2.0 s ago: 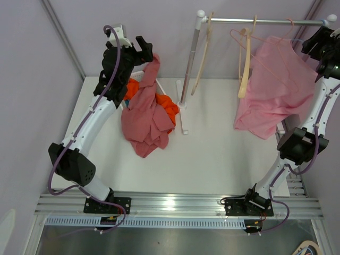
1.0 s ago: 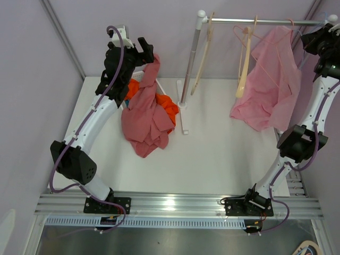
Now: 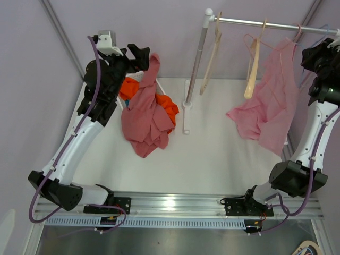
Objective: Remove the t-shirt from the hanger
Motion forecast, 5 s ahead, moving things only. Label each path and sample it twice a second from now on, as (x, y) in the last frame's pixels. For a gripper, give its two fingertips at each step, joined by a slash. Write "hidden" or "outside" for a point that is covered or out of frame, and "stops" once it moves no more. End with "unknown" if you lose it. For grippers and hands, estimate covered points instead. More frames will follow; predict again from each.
pink t-shirt: (269, 101) (268, 102) (266, 111) (260, 125) (252, 136) (252, 136) (253, 136) (251, 144) (251, 148) (253, 142) (253, 137)
blue wire hanger: (301, 62) (300, 64) (300, 79) (298, 106) (292, 121) (291, 121) (291, 120) (289, 118) (287, 116) (284, 114) (276, 114)
robot's left gripper: (127, 49)/(148, 48) (128, 50)/(149, 49) (126, 51)/(147, 53) (173, 90)/(190, 105) (212, 141)/(222, 162) (235, 147)/(242, 170) (256, 156)/(256, 156) (242, 181)/(242, 181) (241, 164)/(241, 164) (238, 158)/(238, 158) (235, 163)/(235, 163)
robot's right gripper: (305, 51)/(305, 51) (305, 43)/(305, 43) (311, 68)/(311, 68) (306, 100)/(306, 100) (305, 112)/(305, 112) (306, 109)/(306, 109) (307, 107)/(307, 107) (302, 107)/(302, 107) (299, 106)/(299, 106) (300, 98)/(300, 98) (288, 98)/(288, 98)

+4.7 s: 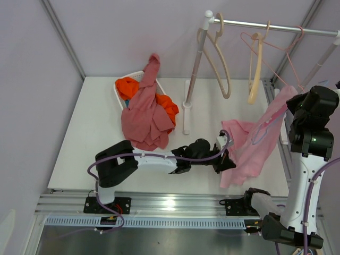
pink t-shirt: (254, 141) (251, 136) (240, 142) (227, 141) (189, 134) (149, 113) (150, 88) (142, 96) (144, 106) stops
blue wire hanger: (283, 113) (273, 116) (255, 130) (264, 118) (270, 91) (273, 65) (275, 52) (276, 56) (267, 54) (261, 55) (255, 55)
pink wire hanger: (277, 60) (276, 61) (276, 61) (276, 61) (276, 61) (276, 59) (275, 55) (274, 63) (263, 59) (257, 60) (253, 60)
wooden hanger: (256, 65) (255, 65) (254, 65) (255, 65) (257, 66) (256, 64) (254, 62) (254, 60) (252, 60) (248, 61) (245, 62)
beige plastic hanger: (216, 58) (216, 57) (216, 58) (216, 58) (216, 57) (216, 58) (215, 58) (214, 56) stops
robot's left gripper: (236, 166)/(236, 166) (236, 150)/(236, 150) (233, 133)/(233, 133) (218, 130)/(218, 130) (159, 99)/(159, 99) (145, 39)/(145, 39) (141, 7)/(141, 7) (127, 26)/(127, 26) (142, 72)/(142, 72) (145, 63)/(145, 63) (145, 65)/(148, 64)
robot's right gripper: (298, 97)/(298, 97) (279, 100)/(279, 100) (264, 112)/(264, 112) (270, 101)/(270, 101) (279, 72)/(279, 72) (275, 48)/(275, 48) (279, 40)/(279, 40) (281, 44)/(281, 44) (267, 36)/(267, 36) (268, 40)/(268, 40) (256, 40)/(256, 40)

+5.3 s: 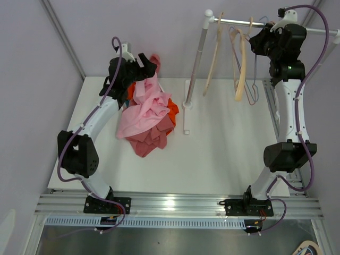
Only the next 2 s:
blue wire hanger: (249, 57) (254, 60) (258, 60) stops
pink wire hanger: (248, 60) (253, 61) (258, 60) stops
robot's left gripper: (142, 69)/(156, 66) (137, 64)/(153, 61) (136, 63)/(152, 61) (130, 74)/(149, 73) (122, 106)/(140, 108)
robot's right gripper: (250, 40)/(252, 40) (247, 41)/(255, 42) (255, 36)/(270, 38) (260, 62)/(283, 69) (262, 99)/(284, 107)

